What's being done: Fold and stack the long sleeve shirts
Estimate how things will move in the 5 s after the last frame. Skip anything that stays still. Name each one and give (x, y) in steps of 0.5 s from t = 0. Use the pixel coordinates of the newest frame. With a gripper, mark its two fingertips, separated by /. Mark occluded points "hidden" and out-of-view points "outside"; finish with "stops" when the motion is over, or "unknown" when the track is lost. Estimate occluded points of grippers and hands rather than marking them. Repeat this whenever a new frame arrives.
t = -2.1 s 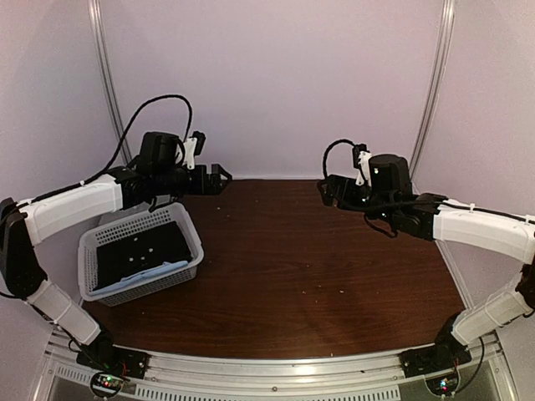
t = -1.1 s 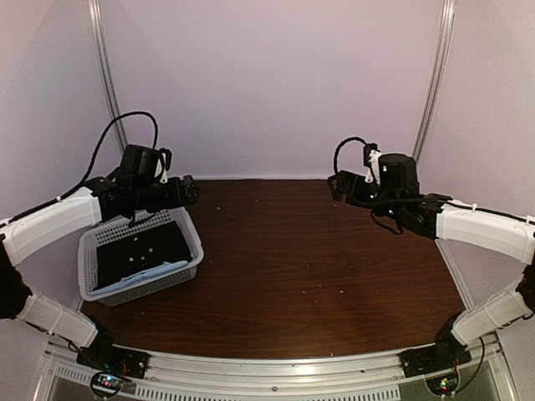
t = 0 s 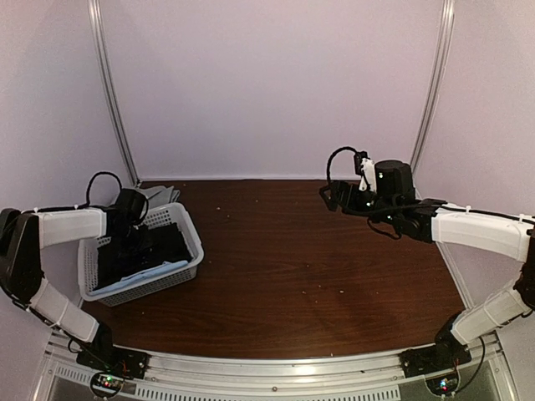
black long sleeve shirt: (141, 253) (139, 235) (176, 179) (262, 141) (307, 201) (304, 238) stops
white plastic basket: (140, 254) (140, 254) (140, 254) (140, 254) (140, 254) (140, 254) (140, 254) (136, 256) (122, 262) (112, 268) (110, 270)
folded light blue shirt: (143, 261) (143, 261) (143, 261) (143, 261) (143, 261) (143, 261) (143, 261) (139, 263) (127, 269) (117, 277) (114, 281)
left gripper: (144, 257)/(138, 255) (140, 199)/(138, 198) (175, 135)/(173, 133) (240, 93)/(238, 91) (304, 126)/(302, 124) (281, 184)/(278, 182) (281, 187)/(277, 183) (260, 242)/(258, 236) (232, 250)/(229, 244) (212, 243)/(209, 238) (230, 249)/(228, 244)
right gripper: (318, 191)/(323, 190) (318, 190)/(322, 188) (312, 186)/(317, 185) (322, 178)/(327, 176) (353, 170)/(359, 167) (322, 203)/(326, 200) (311, 221)/(315, 216) (310, 238)/(313, 231) (307, 247)/(310, 238) (305, 252)/(308, 243) (303, 262)/(304, 254)

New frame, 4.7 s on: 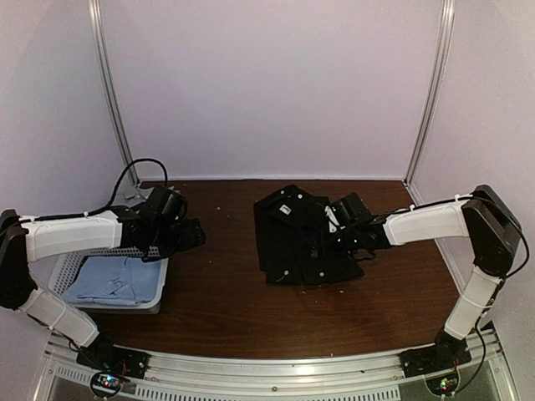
black long sleeve shirt: (303, 238) (303, 238) (303, 238) (302, 238) (299, 237) (296, 233) (291, 222) (294, 224) (298, 227) (303, 232) (303, 232)
left gripper: (206, 239)/(203, 235) (243, 254)/(240, 248) (264, 266)/(263, 260) (266, 271)/(266, 267) (243, 232)/(242, 229) (217, 188)/(215, 185) (178, 129)/(176, 127) (175, 127)/(174, 125) (186, 136)/(184, 134) (226, 176)/(224, 173) (250, 204)/(248, 199)
right gripper: (304, 253)/(307, 245) (302, 267)/(303, 259) (303, 275)/(303, 269) (307, 276)/(307, 273) (322, 246)/(323, 243) (346, 213)/(347, 210) (401, 168)/(404, 166) (413, 155)/(415, 154) (415, 154)/(417, 153) (374, 193)/(376, 190) (331, 226)/(332, 220)

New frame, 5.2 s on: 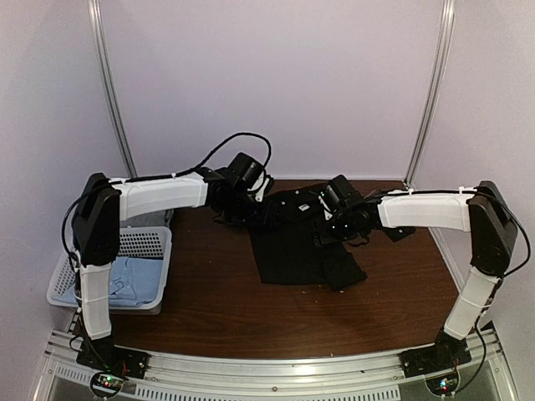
left gripper: (276, 226)/(277, 220) (280, 247)/(285, 242) (279, 248)/(284, 245) (278, 247)/(281, 245) (276, 244)/(278, 242) (279, 242)/(281, 240) (275, 241)/(277, 239) (248, 228)/(250, 226) (220, 206)/(222, 205) (220, 216)/(222, 214) (232, 228)/(237, 224)
right gripper: (314, 243)/(313, 236) (312, 253)/(310, 247) (315, 256)/(313, 252) (319, 256)/(318, 254) (327, 246)/(327, 244) (328, 246)/(328, 244) (332, 244)/(332, 242) (351, 234)/(352, 231) (365, 215)/(366, 212) (366, 228)/(367, 226) (351, 244)/(350, 239)

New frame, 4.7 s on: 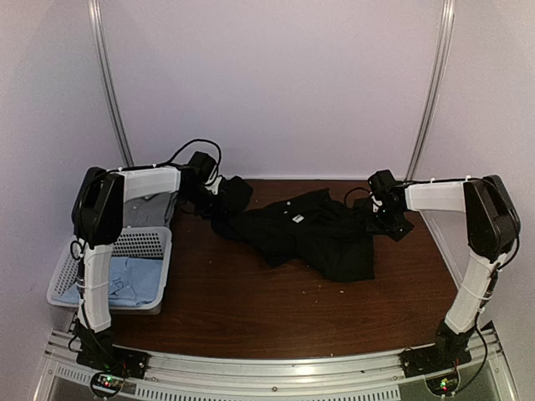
black long sleeve shirt: (309, 230) (309, 230) (309, 230) (309, 232) (304, 246) (304, 258) (304, 265) (304, 262) (308, 256) (319, 250) (319, 250)
left gripper: (219, 219)/(224, 216) (241, 234)/(247, 230) (259, 249)/(265, 245) (260, 255)/(264, 253) (242, 276)/(245, 274) (238, 263)/(243, 258) (255, 246)/(261, 239) (273, 225)/(276, 220) (267, 198)/(268, 196) (249, 186)/(250, 182) (259, 215)/(261, 209)
right gripper: (366, 232)/(367, 227) (340, 253)/(339, 247) (319, 271)/(317, 265) (323, 274)/(322, 271) (337, 290)/(336, 287) (326, 270)/(325, 264) (320, 239)/(321, 231) (332, 217)/(334, 213) (346, 208)/(347, 205) (362, 204)/(364, 201) (345, 218)/(349, 212)

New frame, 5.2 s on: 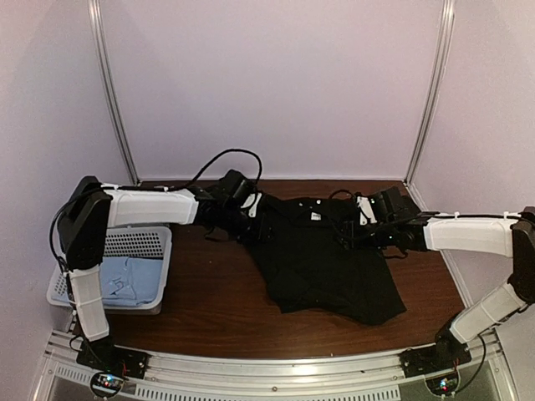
black long sleeve shirt: (319, 250) (319, 250) (319, 250) (319, 250) (319, 250) (311, 255) (307, 266) (303, 272) stops
left gripper: (267, 242)/(273, 236) (307, 280)/(319, 270) (304, 296)/(317, 283) (306, 297)/(315, 286) (287, 294)/(290, 291) (237, 306)/(240, 304) (222, 299)/(227, 292) (228, 270)/(234, 261) (265, 221)/(266, 215) (273, 226)/(276, 220) (272, 231)/(274, 226)
right gripper: (336, 241)/(339, 234) (346, 260)/(349, 251) (353, 267)/(355, 258) (349, 271)/(352, 263) (345, 276)/(346, 273) (342, 281)/(343, 277) (344, 287)/(345, 282) (341, 274)/(343, 267) (331, 238)/(333, 231) (327, 232)/(330, 226) (324, 217)/(326, 214)

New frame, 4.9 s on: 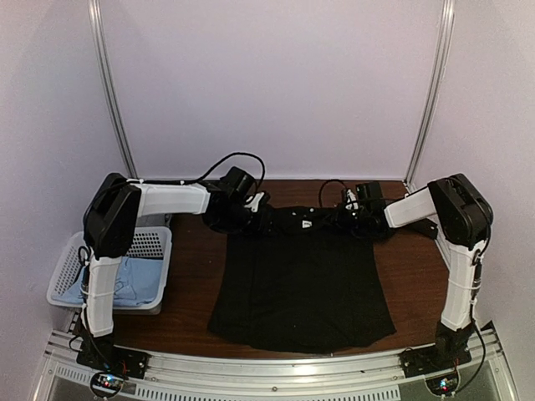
black long sleeve shirt: (303, 272) (304, 266) (304, 261) (304, 262) (304, 262) (304, 262) (304, 262) (304, 262) (306, 259) stops
left gripper: (273, 231)/(275, 226) (268, 234)/(270, 231) (262, 245)/(264, 243) (263, 237)/(266, 233) (250, 173)/(248, 170) (241, 179)/(239, 176) (232, 187)/(230, 185) (223, 196)/(221, 193) (225, 185)/(223, 183) (235, 173)/(232, 170) (264, 183)/(260, 179)
right gripper: (324, 221)/(326, 218) (321, 187)/(323, 185) (310, 170)/(313, 168) (311, 171)/(315, 168) (325, 193)/(327, 188) (330, 194)/(332, 190) (335, 194)/(337, 190) (341, 194)/(342, 191) (340, 186)/(342, 183) (348, 179)/(351, 177) (365, 192)/(369, 188)

